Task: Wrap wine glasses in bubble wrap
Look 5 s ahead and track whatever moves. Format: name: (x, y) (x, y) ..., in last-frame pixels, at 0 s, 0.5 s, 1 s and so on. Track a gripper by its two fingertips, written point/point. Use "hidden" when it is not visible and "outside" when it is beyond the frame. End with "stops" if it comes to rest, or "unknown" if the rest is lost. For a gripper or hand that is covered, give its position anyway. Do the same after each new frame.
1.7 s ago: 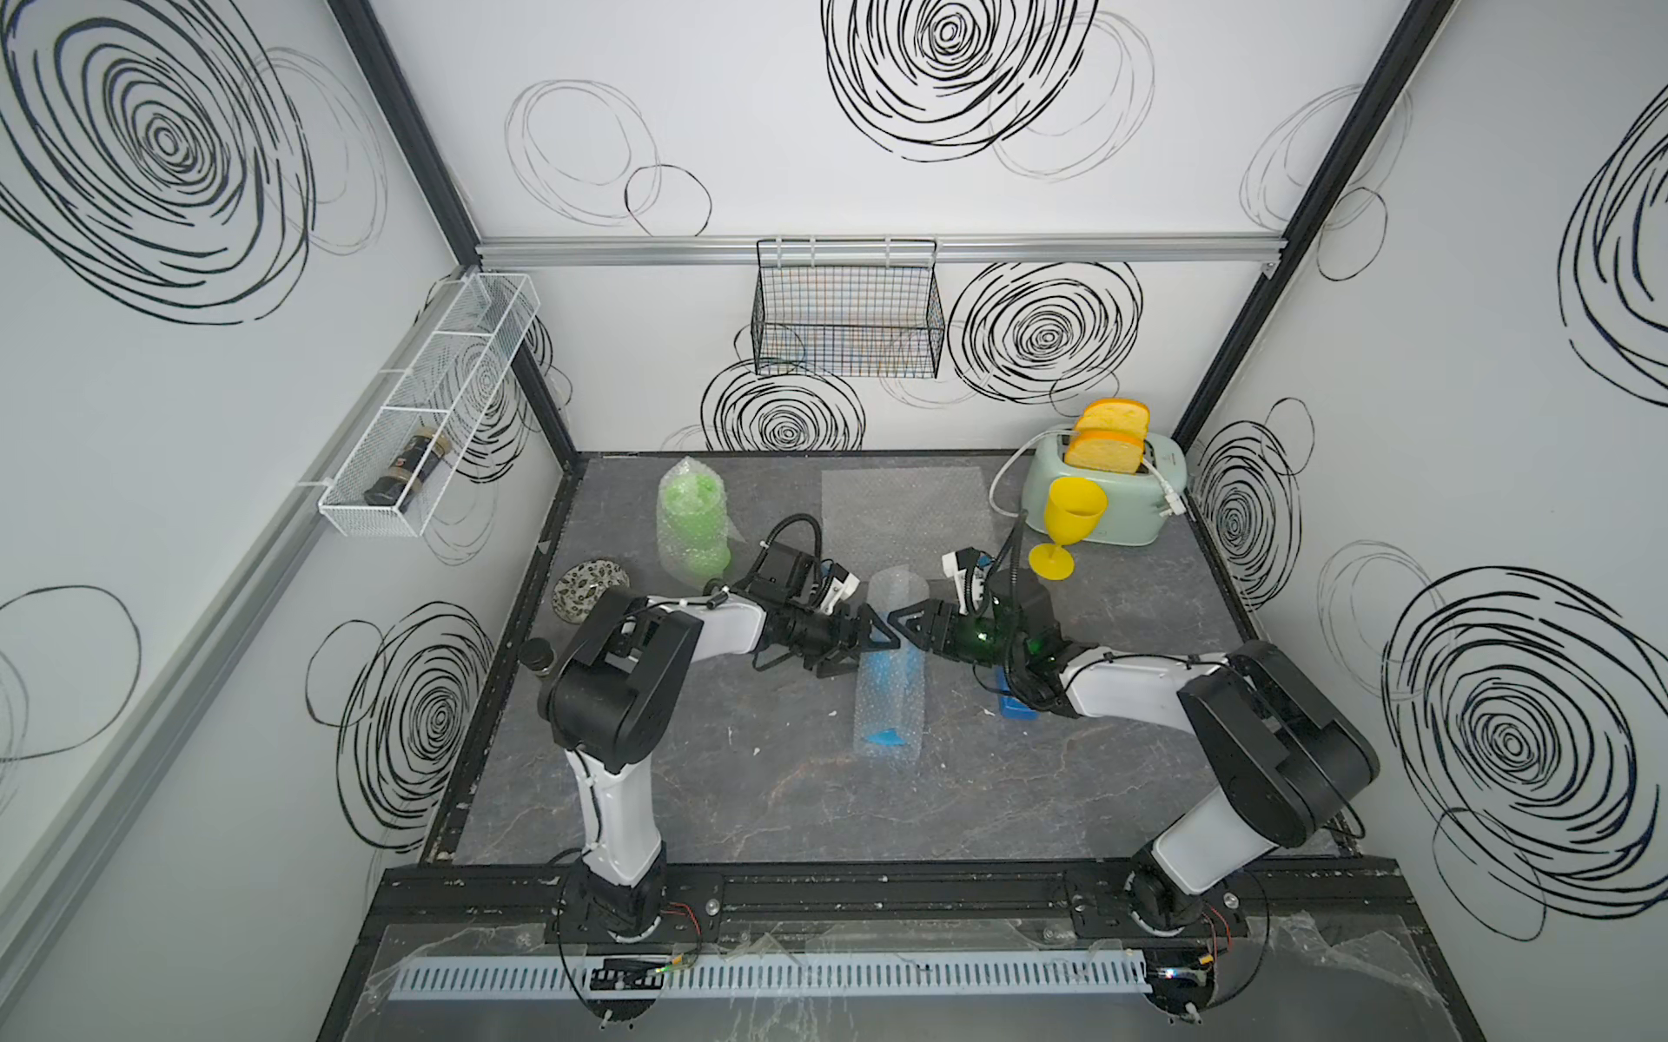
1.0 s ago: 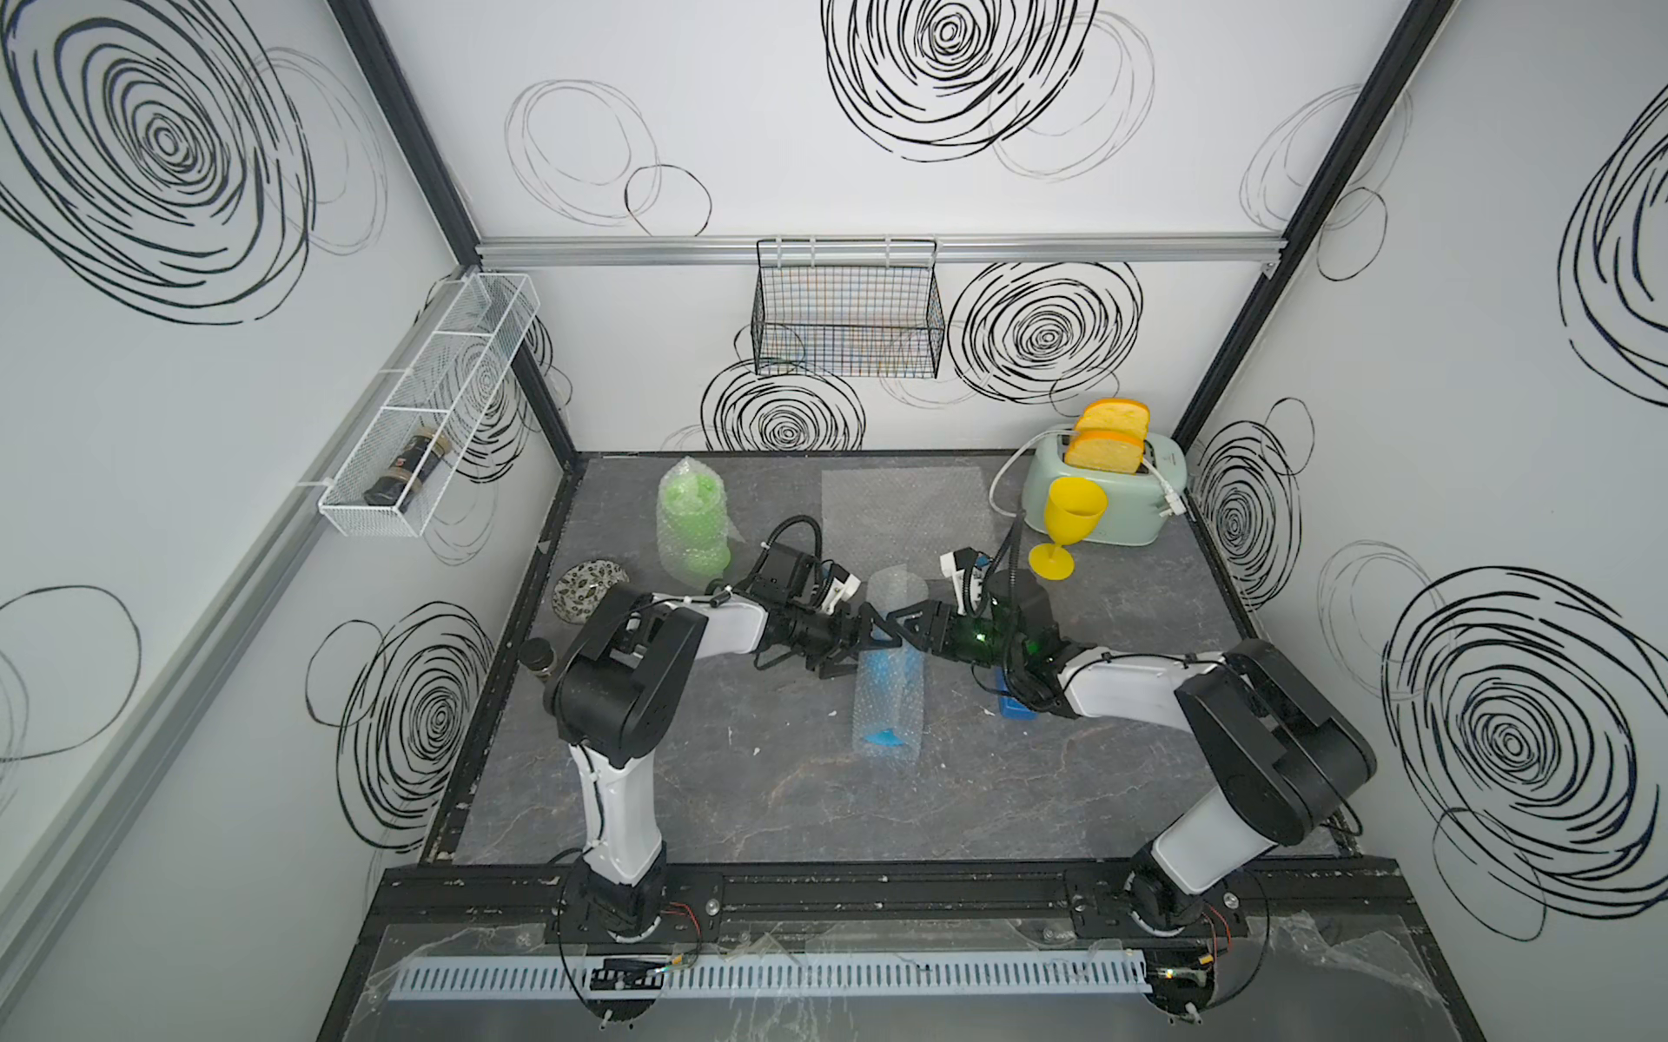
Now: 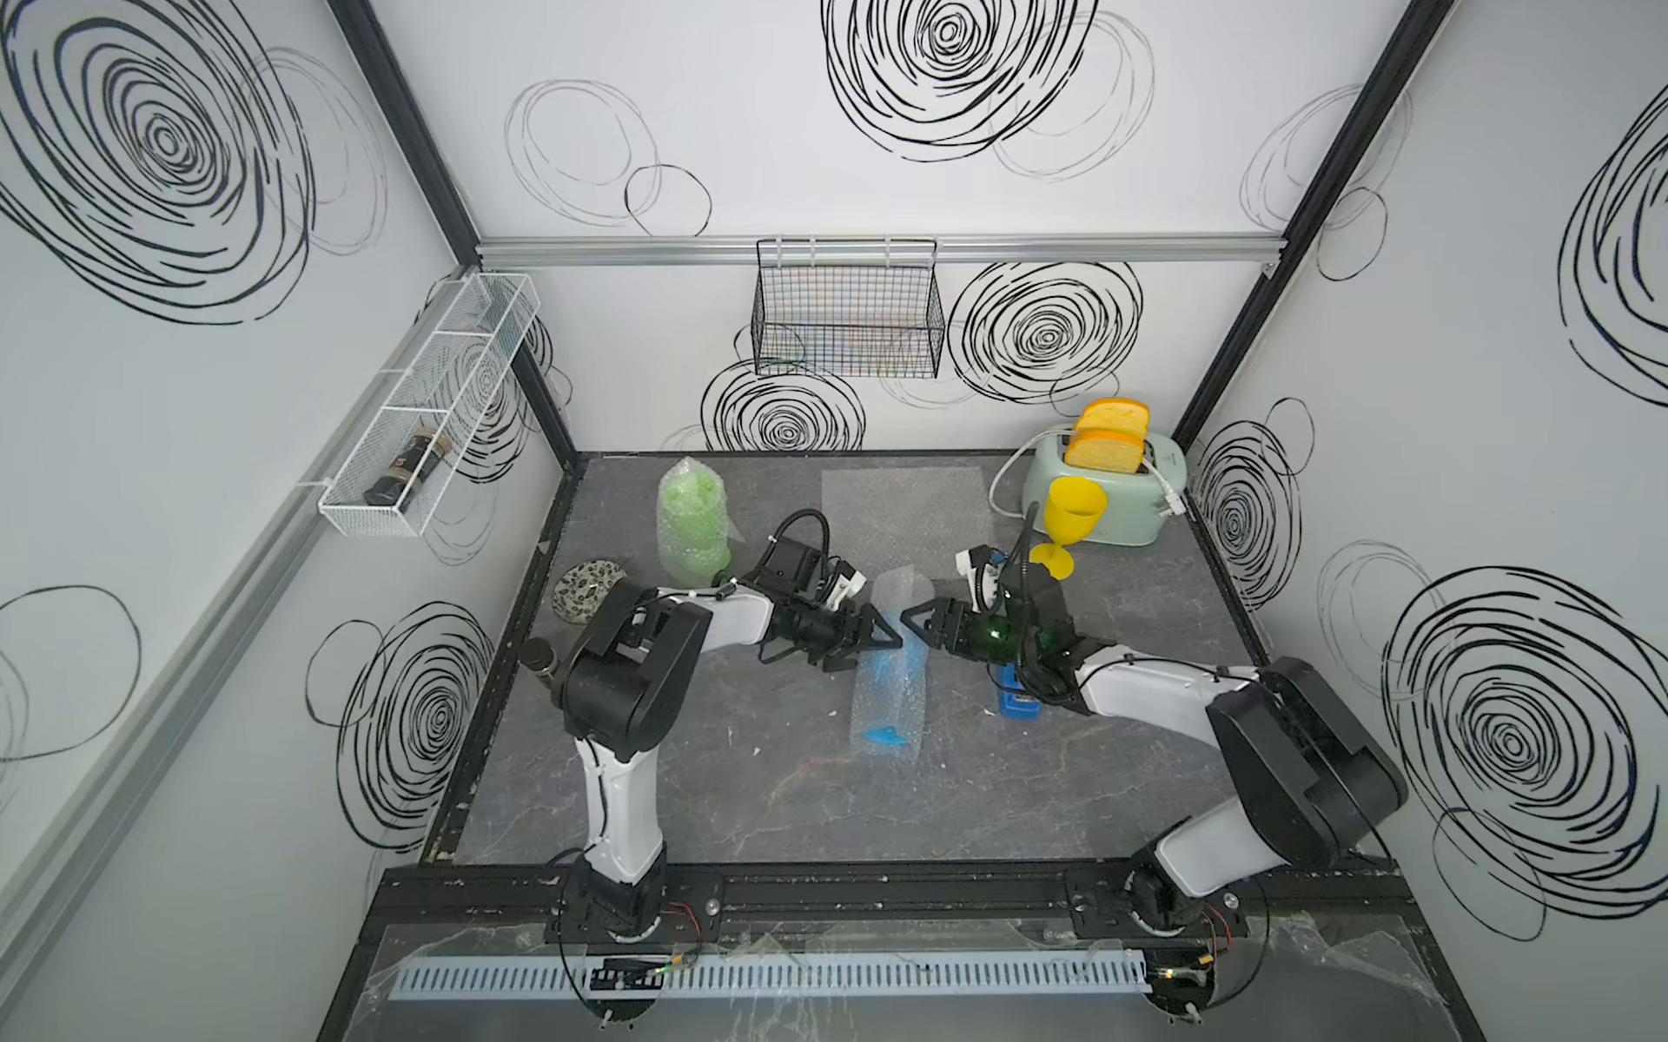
blue wine glass in bubble wrap: (891, 667) (891, 667) (891, 667) (891, 667) (891, 667) (891, 667) (893, 664) (890, 661) (888, 638) (888, 609) (895, 616)
robot's left gripper: (873, 659)/(898, 644) (873, 659)/(898, 645) (874, 659)/(899, 645) (874, 659)/(899, 645) (874, 659)/(900, 645) (873, 659)/(900, 645) (870, 661)/(901, 645) (868, 655)/(894, 640) (870, 624)/(898, 619) stops
robot's right gripper: (903, 615)/(926, 624) (931, 596)/(932, 596) (907, 620)/(908, 620) (915, 617)/(916, 617) (911, 614)/(912, 614) (910, 624)/(911, 625) (919, 627)/(938, 638) (898, 646)/(913, 659) (902, 620)/(918, 625) (896, 625)/(915, 612) (905, 683)/(927, 651)

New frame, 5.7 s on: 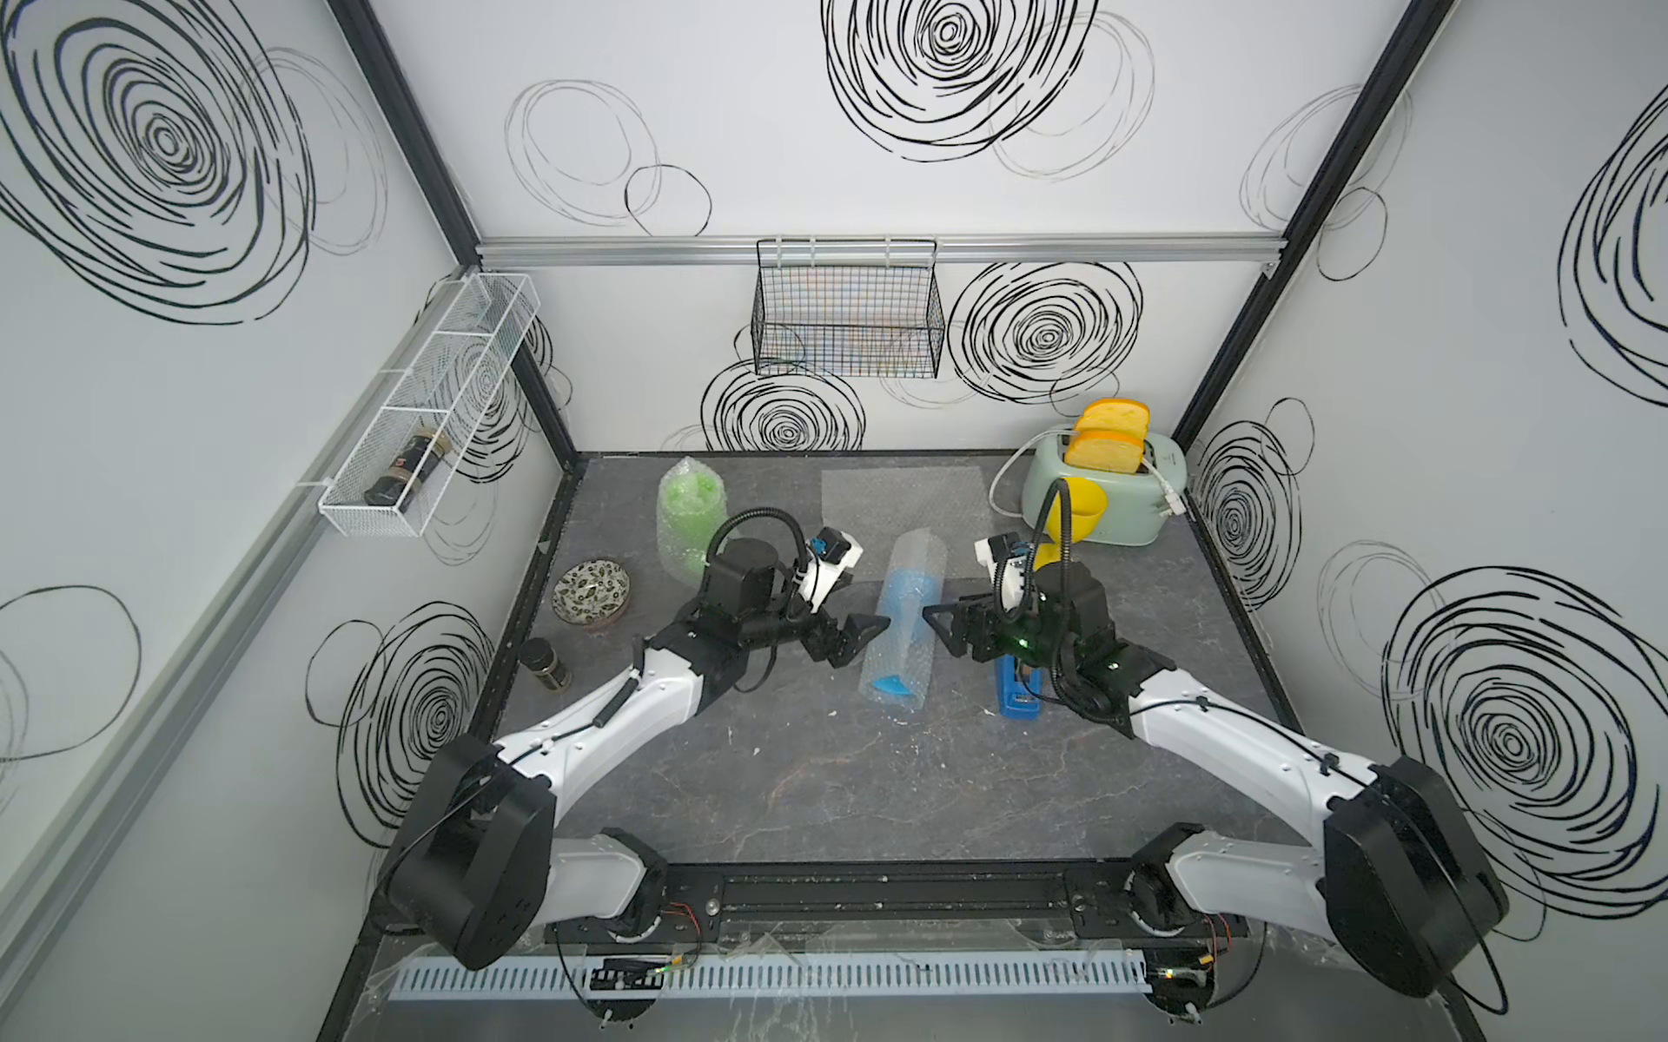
blue wine glass in bubble wrap: (904, 625) (907, 630) (912, 617) (897, 589) (888, 592) (882, 598) (879, 613) (875, 628) (868, 633) (865, 642) (873, 646)
robot's left gripper: (854, 581)/(887, 624) (814, 618)/(855, 621) (808, 609)/(849, 613) (812, 565)/(848, 577) (848, 526)/(864, 576) (860, 557)/(864, 596) (870, 601)/(869, 604) (870, 610)/(865, 641) (861, 654)/(861, 656) (850, 661)/(850, 663) (864, 658)/(862, 665)
robot's right gripper: (923, 612)/(958, 603) (886, 636)/(928, 650) (899, 652)/(909, 655) (893, 629)/(899, 628) (881, 633)/(885, 628) (877, 639)/(881, 633) (878, 657)/(882, 651) (877, 665)/(881, 659) (871, 671)/(887, 640) (916, 647)/(934, 617) (893, 576)/(906, 573)

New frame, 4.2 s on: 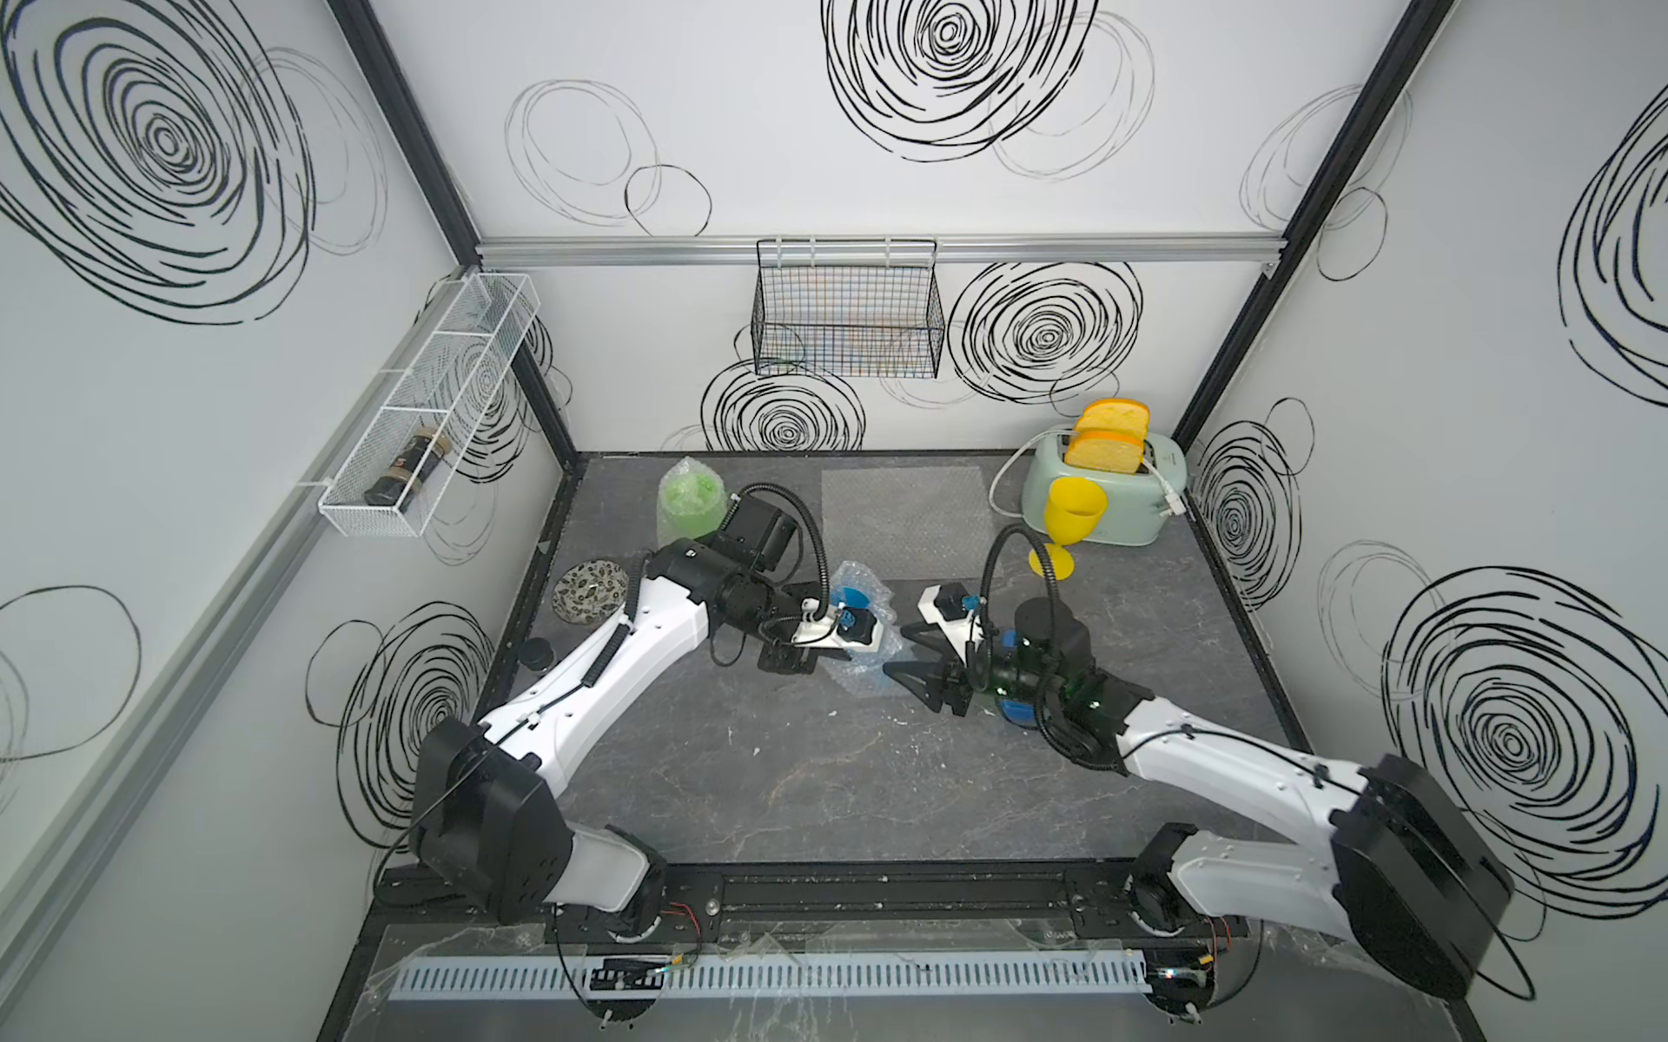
blue wine glass in bubble wrap: (865, 633) (865, 649) (878, 643) (878, 660) (865, 668) (845, 687) (844, 685) (849, 683) (853, 680) (858, 677) (821, 651)
robot's left gripper: (853, 653)/(853, 655) (857, 664)/(855, 668) (870, 654)/(869, 656) (868, 666)/(867, 669) (871, 665)/(867, 674) (881, 635)/(865, 673) (799, 545)/(824, 589) (831, 576)/(858, 592) (839, 609)/(863, 624) (844, 623)/(847, 626) (788, 603)/(790, 604)
robot's right gripper: (883, 669)/(901, 633) (928, 597)/(941, 589) (882, 592)/(893, 589) (882, 608)/(897, 601) (879, 628)/(890, 621) (871, 619)/(875, 617) (879, 629)/(882, 628) (870, 623)/(873, 621) (865, 627)/(867, 625) (845, 623)/(861, 608) (922, 561)/(955, 545)

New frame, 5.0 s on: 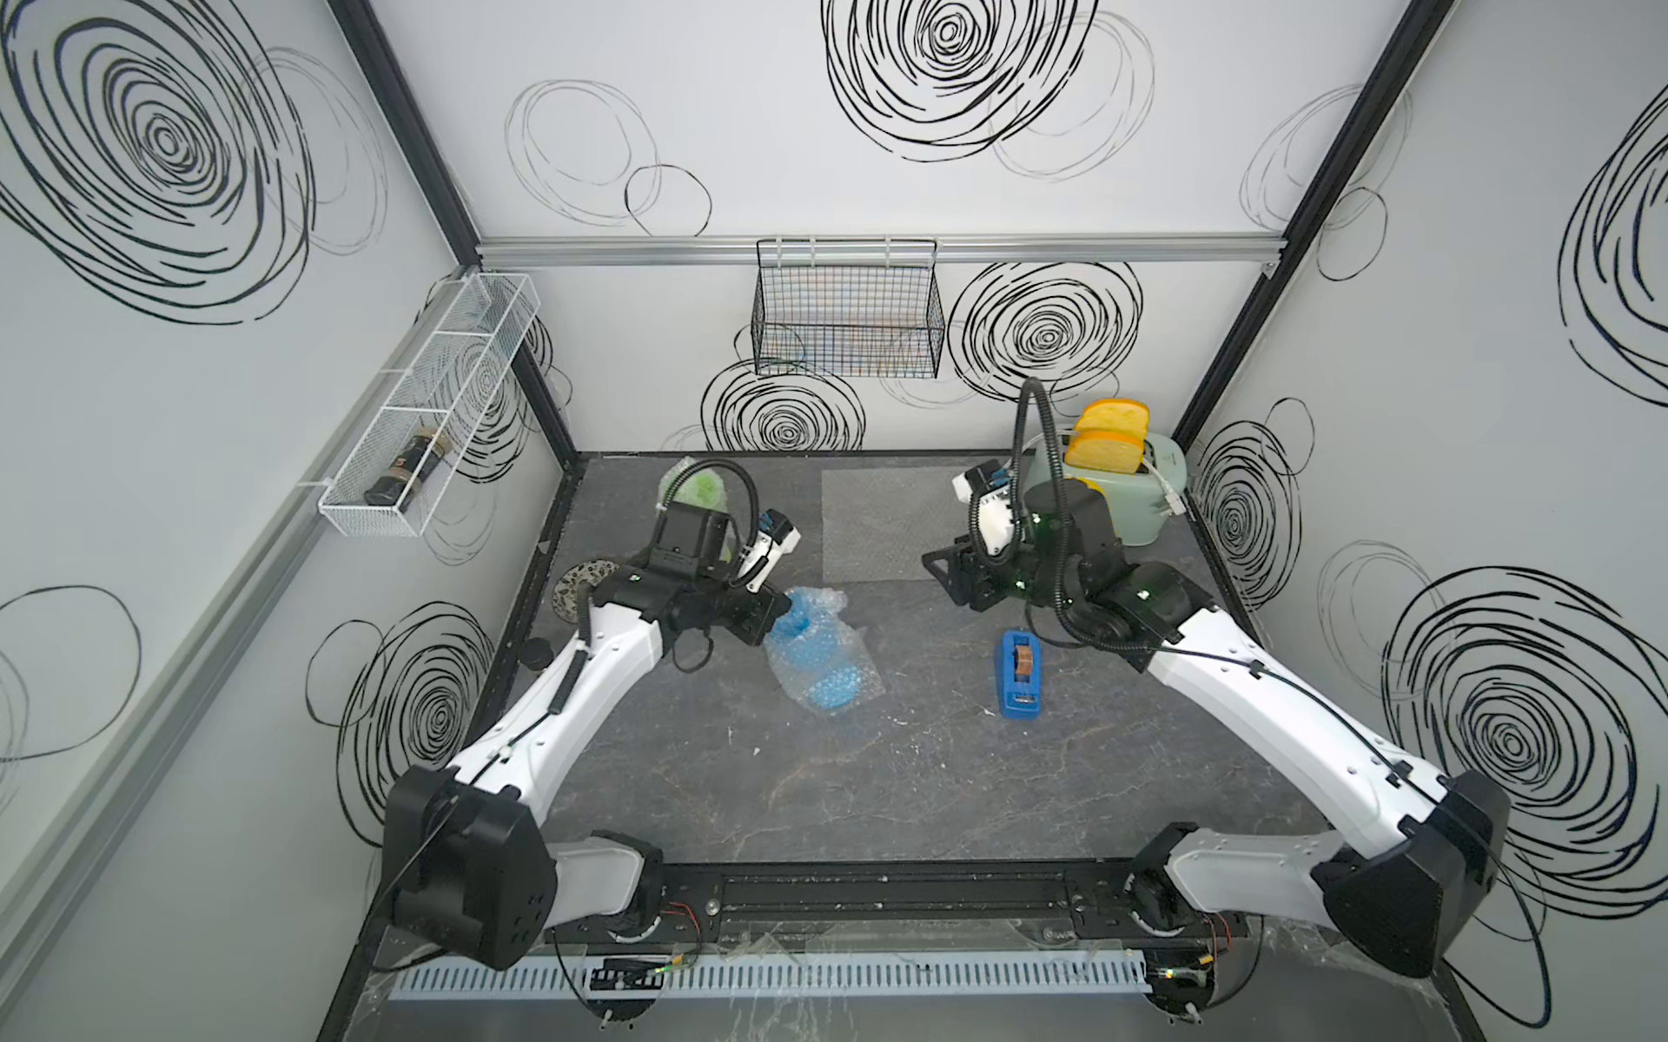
blue wine glass in bubble wrap: (821, 651) (665, 620) (672, 602) stops
clear bubble wrap sheet: (910, 524) (910, 524) (910, 524) (910, 524) (910, 524) (910, 524) (886, 582) (870, 622) (872, 628) (871, 642) (868, 646)
robot's left gripper: (787, 602)/(789, 603) (637, 573)/(639, 574) (632, 548)/(650, 558) (606, 497)/(652, 522) (683, 482)/(740, 523) (744, 562)/(793, 597) (743, 549)/(794, 584) (751, 551)/(800, 588) (746, 549)/(797, 586) (742, 537)/(794, 569) (754, 548)/(802, 580)
robot's right gripper: (923, 560)/(956, 545) (967, 566)/(1019, 558) (965, 571)/(1018, 563) (966, 561)/(1019, 552) (928, 570)/(957, 568) (898, 569)/(902, 569) (880, 633)/(885, 632) (871, 677)/(884, 678) (942, 654)/(952, 654) (932, 667)/(947, 668) (1026, 480)/(1062, 481)

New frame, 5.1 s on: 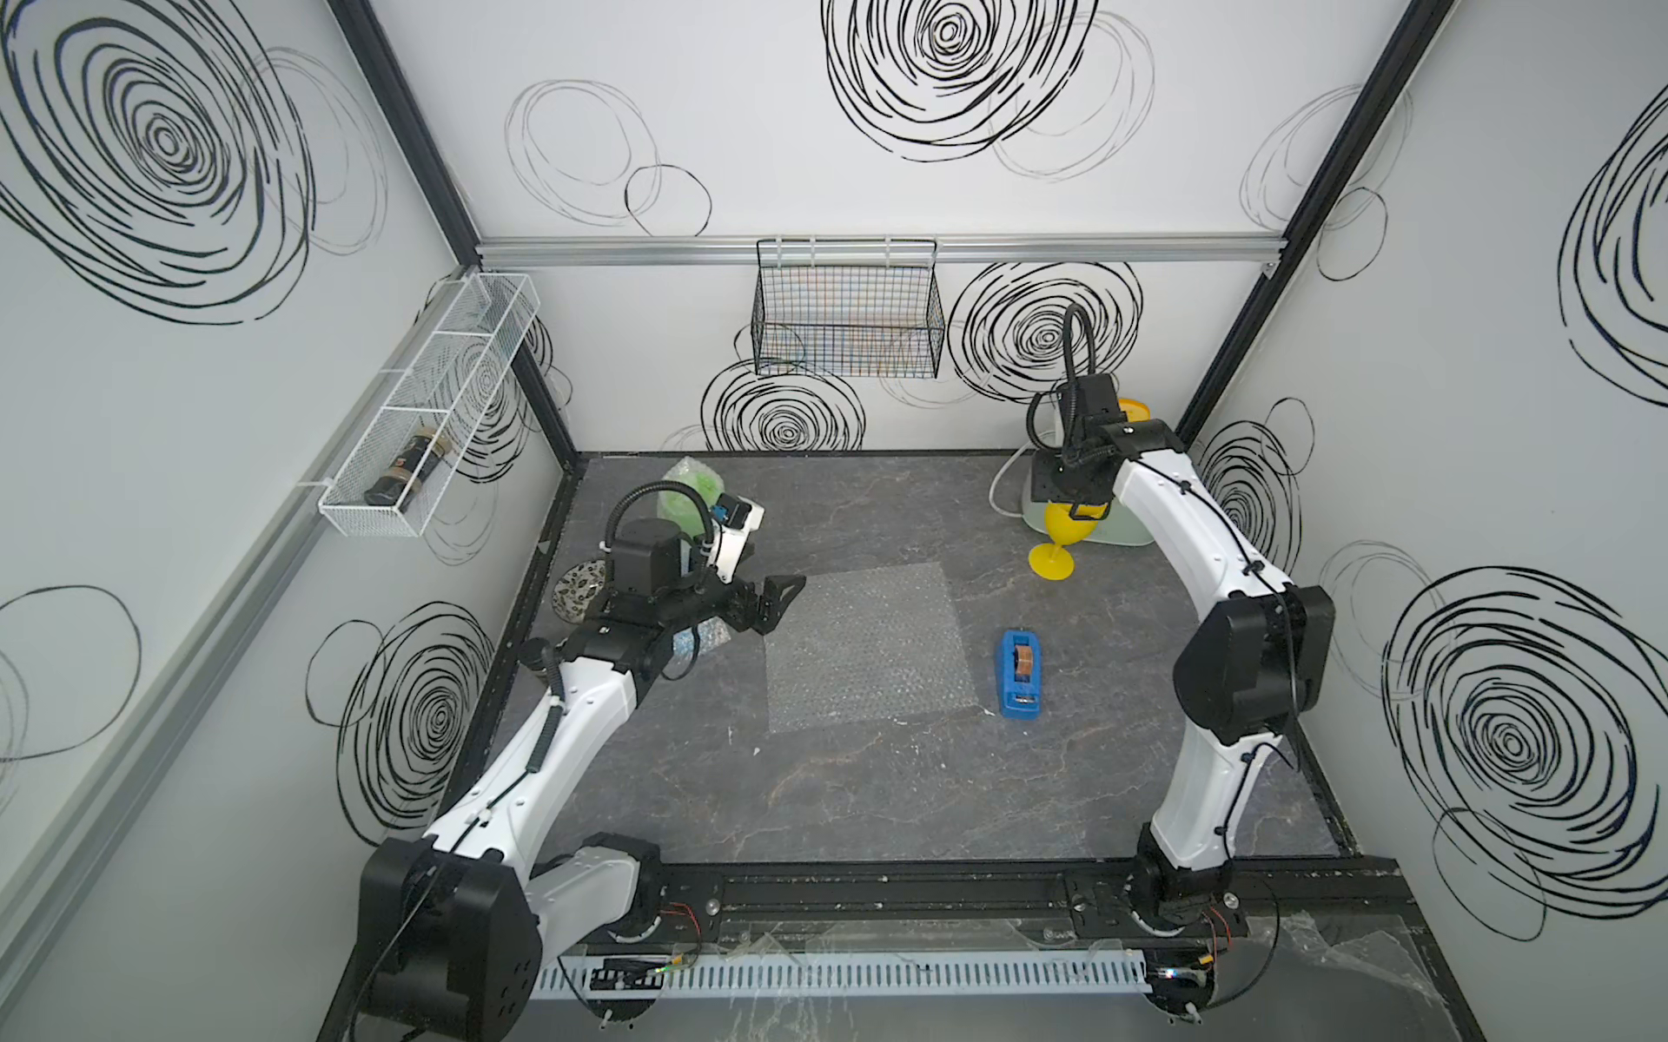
yellow wine glass: (1066, 524) (1068, 530) (1011, 549) (932, 585) (903, 601) (895, 607) (898, 607) (894, 608) (903, 616) (954, 620) (1010, 630)
robot's left gripper: (759, 550)/(806, 583) (768, 555)/(813, 591) (795, 569)/(835, 613) (836, 594)/(865, 645) (865, 618)/(878, 647) (870, 645)/(872, 649) (883, 644)/(885, 646) (898, 654)/(900, 655) (903, 661)/(905, 663) (862, 621)/(888, 639) (917, 646)/(937, 656)
robot's right gripper: (1037, 486)/(1072, 487) (1048, 508)/(1052, 508) (997, 511)/(1000, 511) (921, 569)/(923, 568) (889, 583)/(890, 582) (895, 565)/(917, 562) (921, 590)/(952, 585) (889, 587)/(915, 583) (877, 589)/(908, 586) (941, 583)/(969, 589) (988, 604)/(1020, 610)

